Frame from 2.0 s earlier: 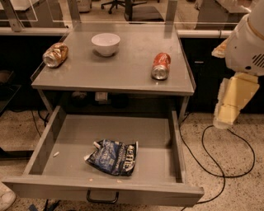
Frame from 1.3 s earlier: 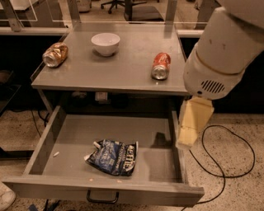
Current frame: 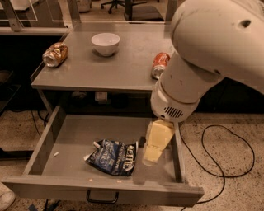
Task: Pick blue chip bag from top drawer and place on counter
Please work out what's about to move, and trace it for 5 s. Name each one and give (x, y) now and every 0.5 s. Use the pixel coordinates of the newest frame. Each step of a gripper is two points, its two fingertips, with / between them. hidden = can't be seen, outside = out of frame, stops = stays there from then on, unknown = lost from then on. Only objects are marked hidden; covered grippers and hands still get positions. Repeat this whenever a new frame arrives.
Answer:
robot gripper: (148, 163)/(158, 101) (137, 163)/(146, 106) (126, 164)/(134, 112) (117, 165)/(126, 116) (114, 167)/(123, 121) (110, 165)/(119, 122) (106, 163)/(115, 121) (103, 164)/(113, 123) (101, 164)/(111, 124) (104, 164)/(113, 125) (106, 168)/(116, 130)

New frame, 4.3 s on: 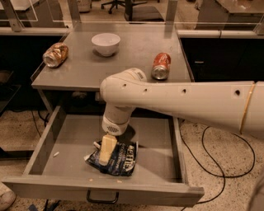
robot gripper: (103, 164)/(113, 125) (105, 166)/(115, 128) (108, 172)/(118, 134) (110, 176)/(120, 138) (108, 178)/(118, 139) (107, 178)/(117, 141) (105, 179)/(115, 143) (106, 178)/(115, 143) (107, 173)/(114, 145) (107, 171)/(114, 147) (107, 169)/(113, 148)

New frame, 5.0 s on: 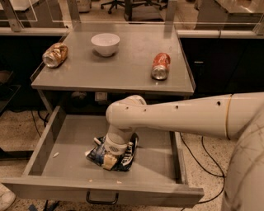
blue chip bag: (113, 153) (114, 152) (115, 152) (114, 147) (114, 144) (117, 135) (118, 129) (117, 117) (114, 105) (114, 97) (113, 84)
robot gripper: (107, 169)/(113, 148) (110, 164)/(112, 152) (111, 161)/(112, 153) (110, 154)/(112, 148) (109, 151)/(111, 144) (113, 142)/(115, 135) (113, 136)/(115, 129) (113, 123)/(114, 117) (110, 113)/(112, 105) (109, 104)/(111, 97) (108, 91)/(110, 84)

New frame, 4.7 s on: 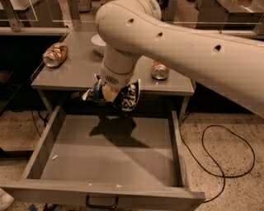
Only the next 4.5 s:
blue chip bag: (113, 94) (112, 78) (110, 70) (108, 65) (106, 60) (105, 57) (105, 60) (105, 61) (105, 61) (103, 65)
robot gripper: (108, 101)/(111, 94) (108, 86)/(110, 79) (106, 77)/(108, 71) (104, 73)/(106, 66) (102, 67)/(104, 61) (101, 64)/(103, 58) (101, 66)/(103, 60) (101, 68)/(103, 62) (101, 68)/(103, 61) (99, 74)/(105, 55)

